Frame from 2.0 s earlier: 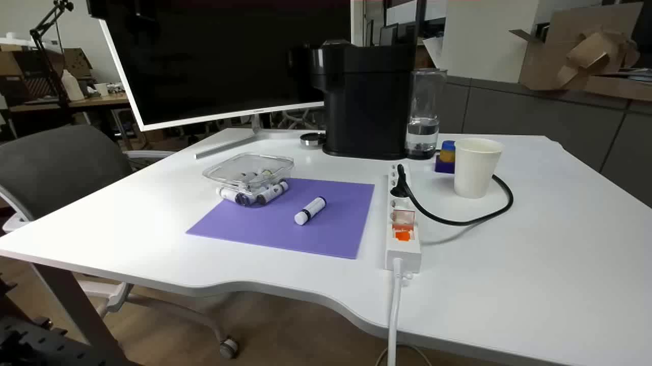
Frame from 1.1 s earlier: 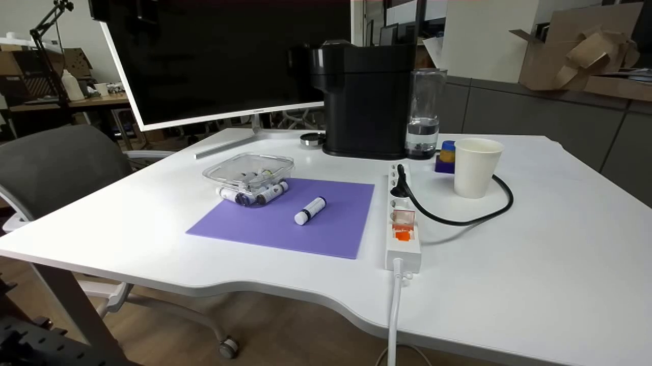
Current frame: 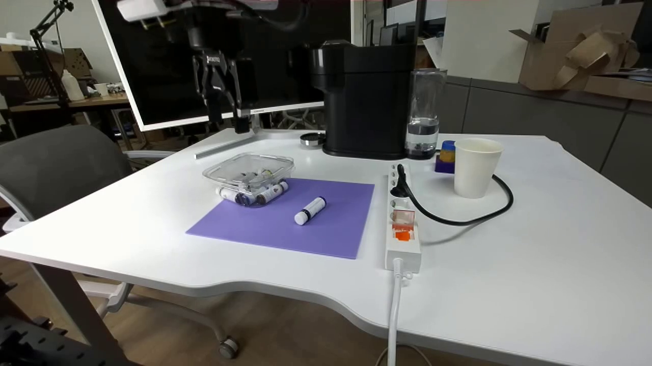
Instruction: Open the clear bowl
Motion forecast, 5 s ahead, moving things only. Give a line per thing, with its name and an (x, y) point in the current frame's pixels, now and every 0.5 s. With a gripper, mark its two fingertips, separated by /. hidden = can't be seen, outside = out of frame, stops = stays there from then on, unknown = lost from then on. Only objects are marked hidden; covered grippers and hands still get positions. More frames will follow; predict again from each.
gripper: (243, 131)/(218, 122) (262, 161)/(242, 145) (268, 163)/(248, 146) (265, 183)/(247, 164) (251, 187)/(235, 166) (243, 184)/(228, 162) (241, 186)/(232, 162) (248, 196)/(244, 172) (245, 198)/(240, 174) (258, 200)/(248, 177) (260, 195)/(253, 181)

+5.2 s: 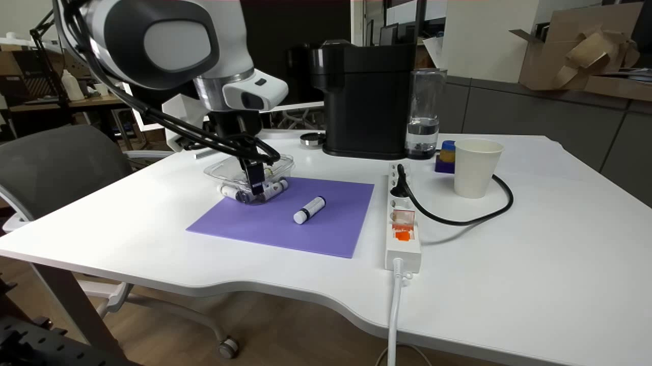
clear plastic lid: (250, 167) (249, 163) (238, 162) (228, 166) (227, 174) stops
clear bowl with small bottles: (251, 179) (250, 177) (240, 179) (231, 185) stops
gripper: (259, 192)/(254, 182) (254, 180)/(252, 175) (234, 167)/(233, 165) (226, 175)/(225, 174) (234, 187)/(231, 180) (234, 185)/(234, 184) (233, 193)/(229, 184) (232, 201)/(223, 180) (229, 206)/(224, 195) (228, 197)/(228, 197) (233, 186)/(233, 185)

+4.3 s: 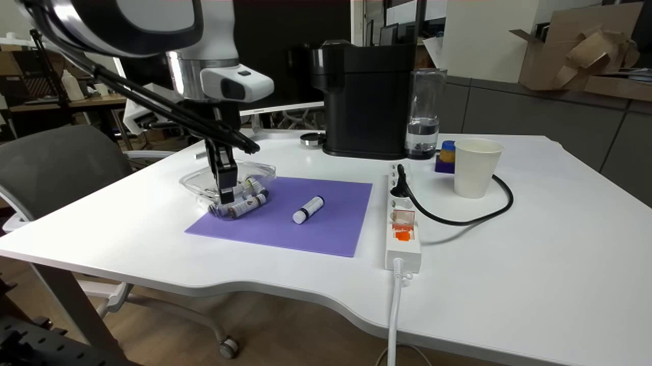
gripper: (229, 201)/(227, 197) (229, 194)/(229, 194) (237, 175)/(237, 175) (239, 182)/(231, 170) (235, 194)/(223, 172) (228, 206)/(217, 182) (232, 205)/(218, 180) (236, 204)/(221, 178) (234, 198)/(218, 174) (228, 195)/(210, 170) (221, 188)/(202, 163)

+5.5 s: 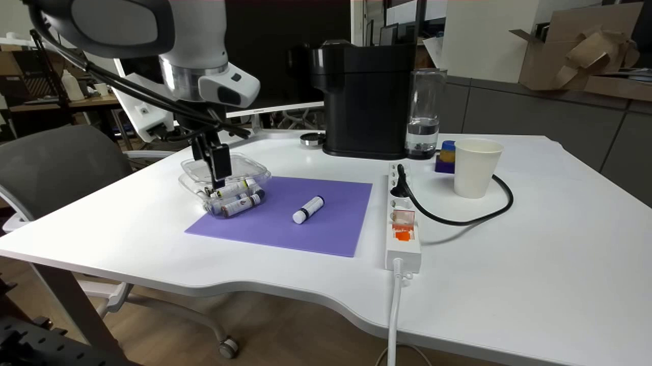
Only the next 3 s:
clear plastic lid: (225, 169) (227, 158) (234, 145) (250, 135) (274, 136) (285, 155) (291, 167)
gripper: (219, 186)/(201, 160) (227, 173)/(211, 147) (230, 159)/(217, 132) (255, 138)/(242, 111) (283, 113)/(267, 88) (287, 140)/(269, 118) (284, 209)/(264, 186)

